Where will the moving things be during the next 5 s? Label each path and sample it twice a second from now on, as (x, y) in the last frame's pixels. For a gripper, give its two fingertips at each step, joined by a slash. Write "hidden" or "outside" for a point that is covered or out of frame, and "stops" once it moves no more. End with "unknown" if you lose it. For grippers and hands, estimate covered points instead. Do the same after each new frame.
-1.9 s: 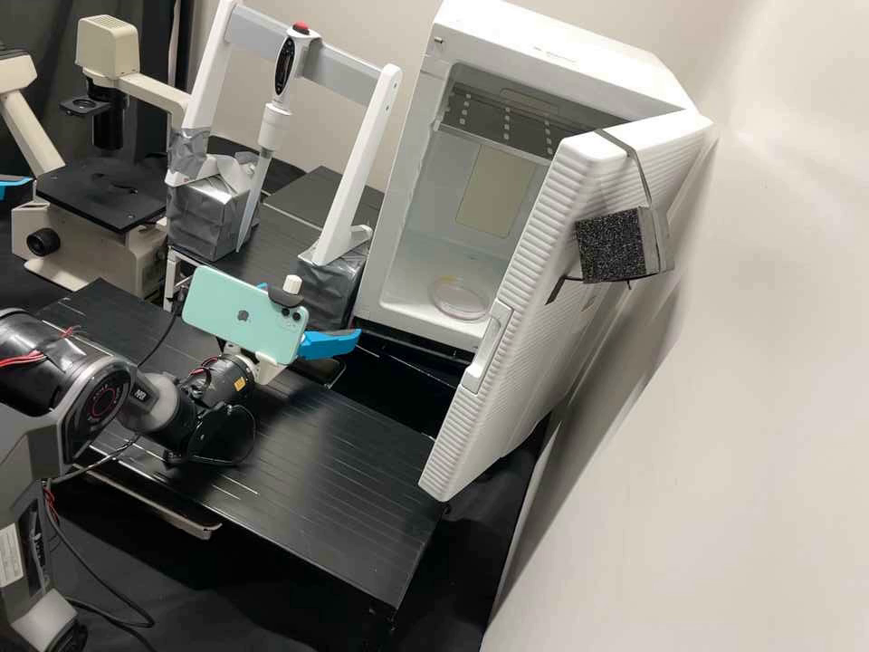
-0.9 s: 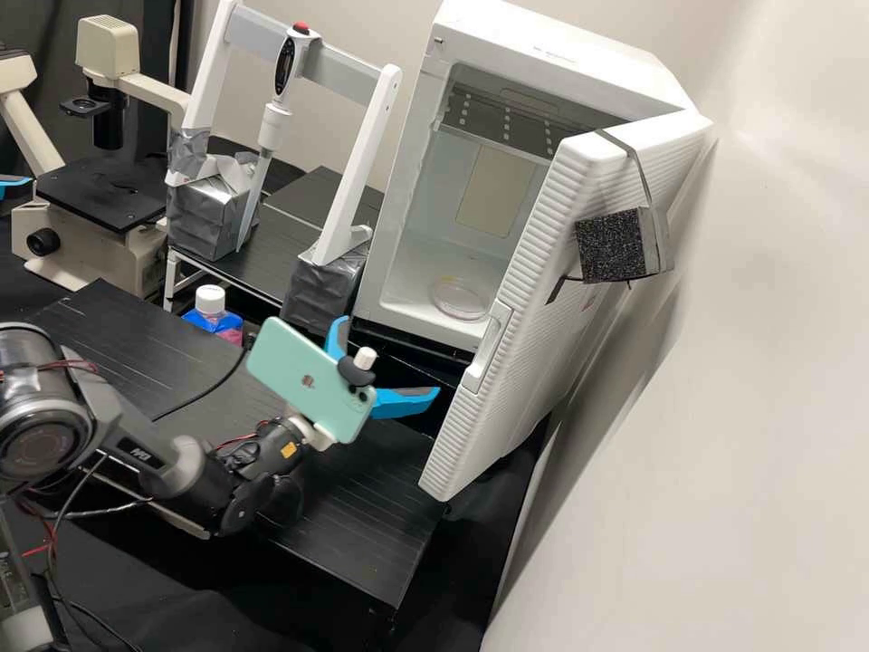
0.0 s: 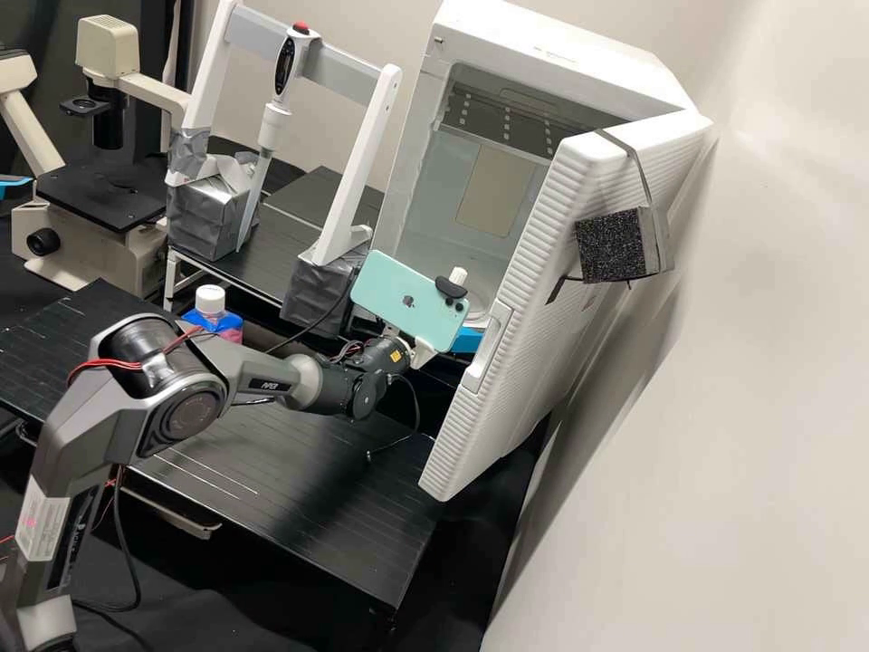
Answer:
clear petri dish: (459, 297) (459, 297) (459, 297) (459, 297) (458, 298) (456, 299) (457, 299) (458, 299) (432, 323) (322, 300) (161, 233)
robot's right gripper: (504, 334)/(423, 281) (489, 315)/(450, 290) (492, 315)/(453, 291) (486, 307)/(447, 284) (482, 309)/(442, 286) (482, 317)/(443, 293) (500, 318)/(460, 293) (494, 312)/(453, 287) (460, 340)/(418, 310) (354, 315)/(303, 292) (189, 234)/(125, 227)

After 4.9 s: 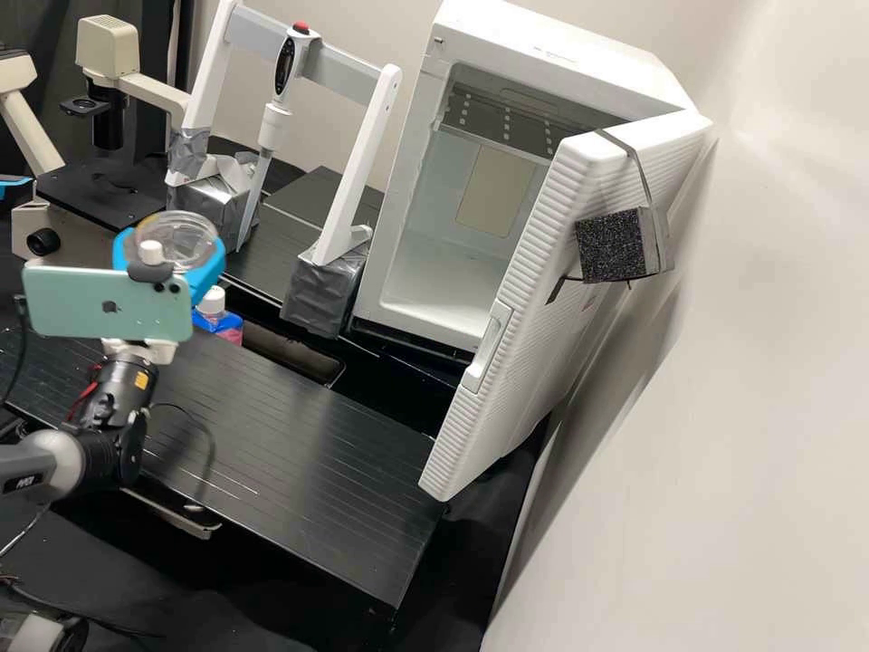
clear petri dish: (176, 242) (99, 196) hidden hidden hidden hidden hidden hidden hidden hidden hidden
robot's right gripper: (214, 245)/(151, 236) (137, 192)/(74, 191) (101, 161)/(41, 164) (109, 157)/(52, 157) (108, 150)/(52, 154) (123, 158)/(69, 161) (121, 161)/(67, 167) (118, 158)/(65, 168) (114, 155)/(62, 164) (128, 169)/(77, 171) (147, 172)/(97, 171)

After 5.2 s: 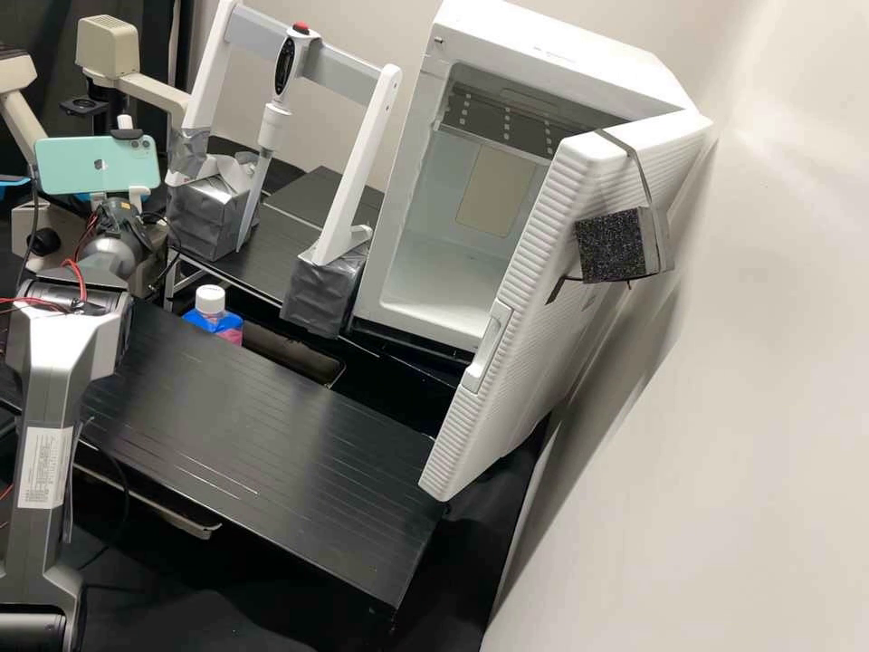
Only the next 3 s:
robot's right gripper: (142, 171)/(92, 170) (141, 168)/(91, 167) (139, 172)/(89, 171) (163, 179)/(63, 178) (178, 179)/(72, 182) (145, 147)/(18, 157) (174, 195)/(38, 186)

